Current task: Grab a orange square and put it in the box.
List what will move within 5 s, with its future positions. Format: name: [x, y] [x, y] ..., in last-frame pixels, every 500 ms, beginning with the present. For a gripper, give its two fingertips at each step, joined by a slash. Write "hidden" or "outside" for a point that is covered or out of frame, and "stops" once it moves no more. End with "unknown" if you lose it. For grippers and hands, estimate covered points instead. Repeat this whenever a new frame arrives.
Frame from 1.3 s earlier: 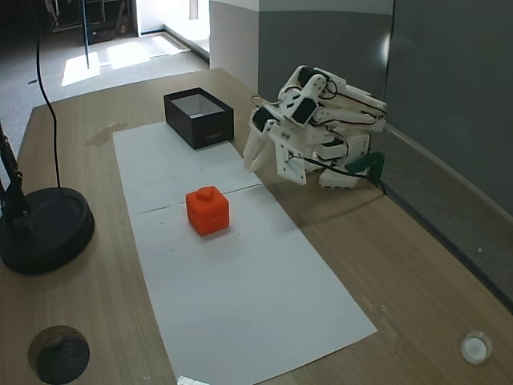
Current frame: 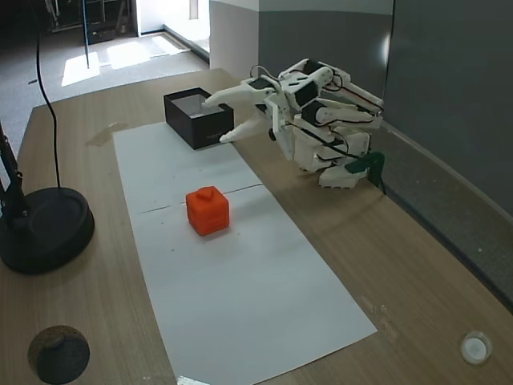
orange cube: [208, 211] [208, 211] [208, 211] [211, 210] [208, 205] [184, 156] [181, 103] [191, 87] [196, 90] [197, 90] [197, 104]
white robot gripper: [204, 104]/[220, 140] [198, 150]/[233, 170] [192, 183]/[234, 190] [194, 196]/[228, 197] [191, 202]/[218, 198] [171, 152]/[195, 153] [169, 99]/[192, 102] [179, 85]/[202, 87] [183, 87]/[206, 91] [182, 87]/[207, 92] [178, 89]/[206, 97]

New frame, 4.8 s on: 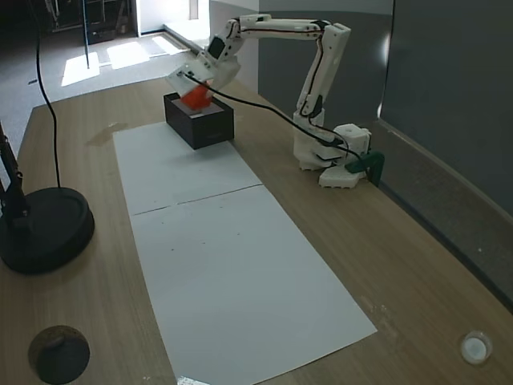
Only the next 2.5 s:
orange cube: [196, 95] [199, 117] hidden hidden hidden [199, 117]
white robot gripper: [180, 90]/[207, 96] [176, 87]/[204, 97] [164, 110]/[185, 126] [185, 108]/[199, 120] [206, 106]/[212, 114] [219, 105]/[220, 111]

